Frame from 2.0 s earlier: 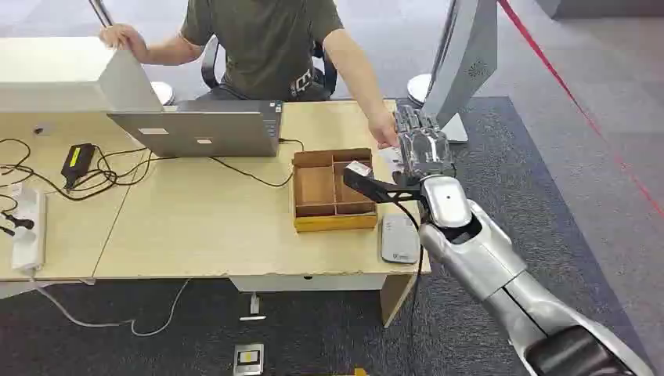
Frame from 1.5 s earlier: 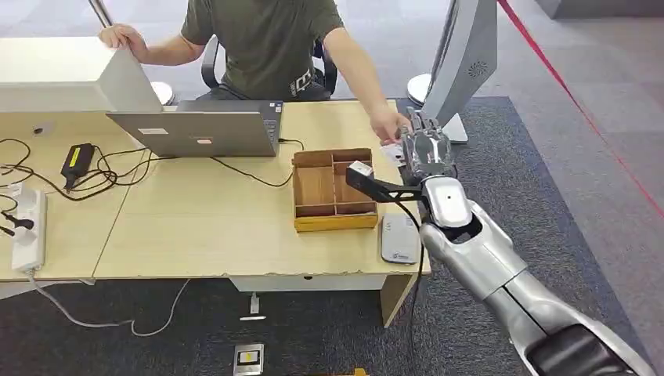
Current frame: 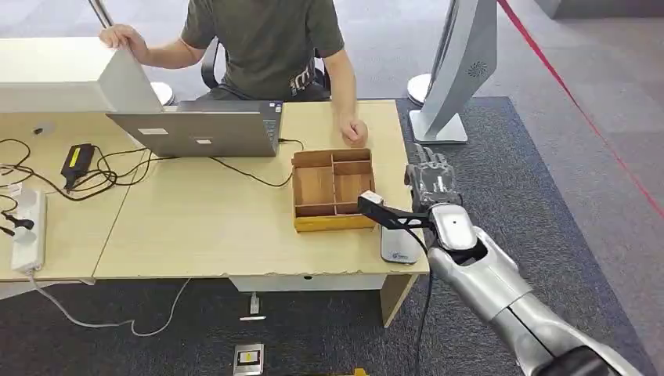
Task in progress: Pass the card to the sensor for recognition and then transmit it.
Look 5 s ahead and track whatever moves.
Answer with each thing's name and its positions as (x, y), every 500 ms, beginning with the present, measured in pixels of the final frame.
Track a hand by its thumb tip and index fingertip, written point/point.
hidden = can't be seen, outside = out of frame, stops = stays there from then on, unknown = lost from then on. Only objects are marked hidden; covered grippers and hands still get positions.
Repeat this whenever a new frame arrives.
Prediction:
robot hand: (409, 179)/(417, 146) (419, 190)/(427, 155) (418, 203)/(425, 171) (420, 221)/(428, 193) (419, 225)/(425, 198) (433, 199)/(441, 170) (437, 190)/(445, 159) (426, 200)/(432, 170) (415, 210)/(419, 181) (396, 223)/(400, 196) (384, 231)/(387, 206)

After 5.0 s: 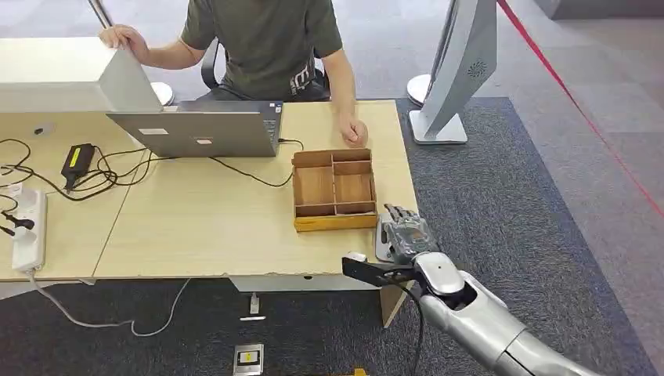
robot hand: (384, 231)/(387, 206) (382, 231)/(386, 205) (381, 230)/(386, 204) (390, 226)/(396, 201) (396, 225)/(403, 200) (397, 224)/(403, 200) (399, 212)/(406, 186) (397, 158)/(404, 130) (375, 130)/(381, 97) (348, 128)/(355, 95) (349, 134)/(356, 102)
human hand on the right: (345, 136)/(355, 140) (345, 136)/(355, 140) (345, 136)/(355, 140) (345, 136)/(355, 140) (345, 136)/(355, 140) (345, 136)/(355, 140) (345, 136)/(355, 140) (345, 136)/(355, 140) (333, 114)/(345, 122) (321, 125)/(338, 139) (335, 139)/(347, 150)

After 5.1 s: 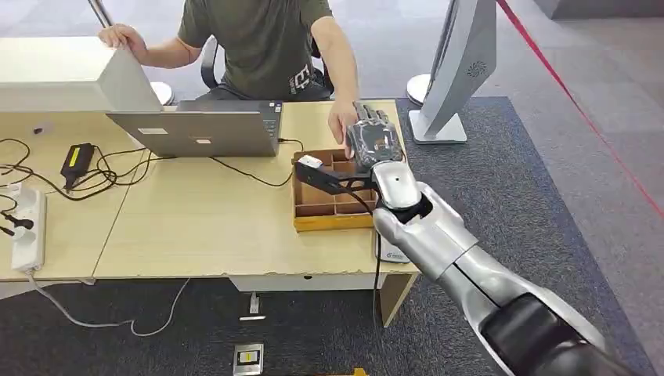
white ID card: hidden (341, 128) (330, 110) (326, 118) (325, 118) (325, 118) hidden hidden hidden hidden hidden
robot hand: (350, 135)/(357, 104) (339, 171)/(341, 118) (339, 164)/(360, 113) (393, 173)/(413, 124) (428, 210)/(446, 152) (397, 264)/(425, 188) (351, 285)/(375, 214) (326, 280)/(343, 208) (336, 254)/(331, 193) (336, 244)/(328, 185) (341, 242)/(340, 182)
human hand on the right: (338, 140)/(349, 151) (331, 116)/(338, 129) (323, 102)/(331, 107) (318, 107)/(324, 111) (315, 107)/(320, 114) (314, 106)/(320, 115) (308, 114)/(324, 130) stops

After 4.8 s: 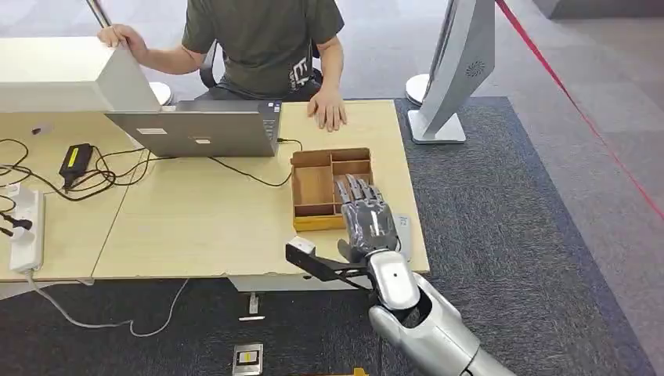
wooden organizer box: (334, 190) (334, 190) (334, 190) (334, 190) (334, 190) (334, 190) (334, 190) (334, 193) (334, 198) (334, 203) (334, 208)
robot hand: (341, 242)/(339, 182) (340, 241)/(340, 183) (336, 240)/(335, 184) (343, 242)/(340, 188) (349, 241)/(347, 188) (351, 239)/(348, 190) (354, 237)/(349, 192) (355, 230)/(354, 191) (355, 219)/(361, 187) (353, 223)/(360, 192) (351, 227)/(358, 196)

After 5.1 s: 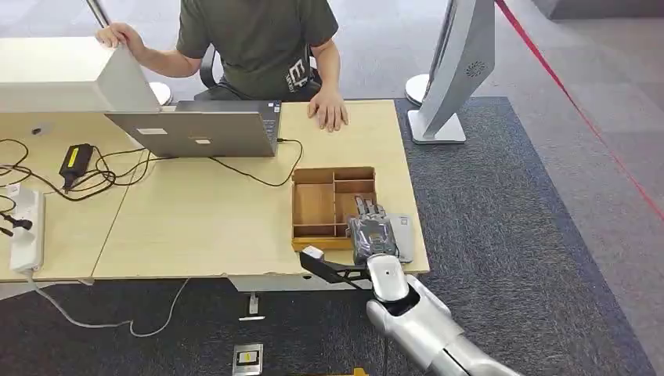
robot hand: (351, 227)/(358, 197) (348, 217)/(355, 185) (341, 189)/(346, 156) (336, 174)/(338, 136) (314, 130)/(314, 91) (305, 121)/(304, 84) (299, 123)/(299, 89) (294, 126)/(295, 93) (324, 130)/(339, 92) (355, 135)/(383, 90) (460, 164)/(490, 111)
human hand on the right: (309, 115)/(322, 129) (309, 115)/(322, 129) (309, 115)/(322, 129) (308, 110)/(319, 127) (302, 102)/(311, 111) (304, 108)/(313, 116) (309, 118)/(317, 128) (313, 129)/(322, 140) (317, 116)/(324, 123) (320, 102)/(327, 106) (318, 102)/(324, 109)

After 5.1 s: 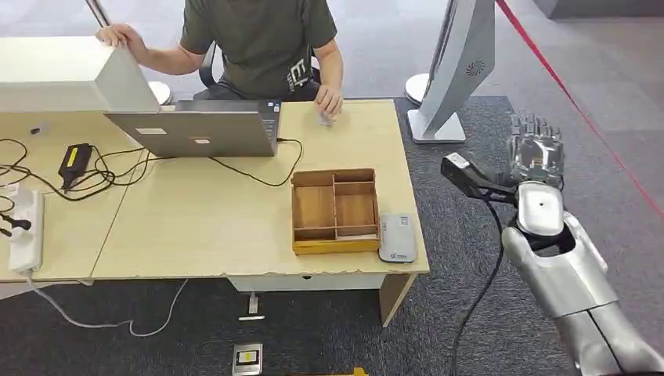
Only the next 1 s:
robot hand: (485, 171)/(515, 116) (524, 220)/(562, 186) (538, 247)/(569, 213)
human hand on the left: (127, 45)/(114, 45) (128, 45)/(115, 44) (194, 60)/(187, 69)

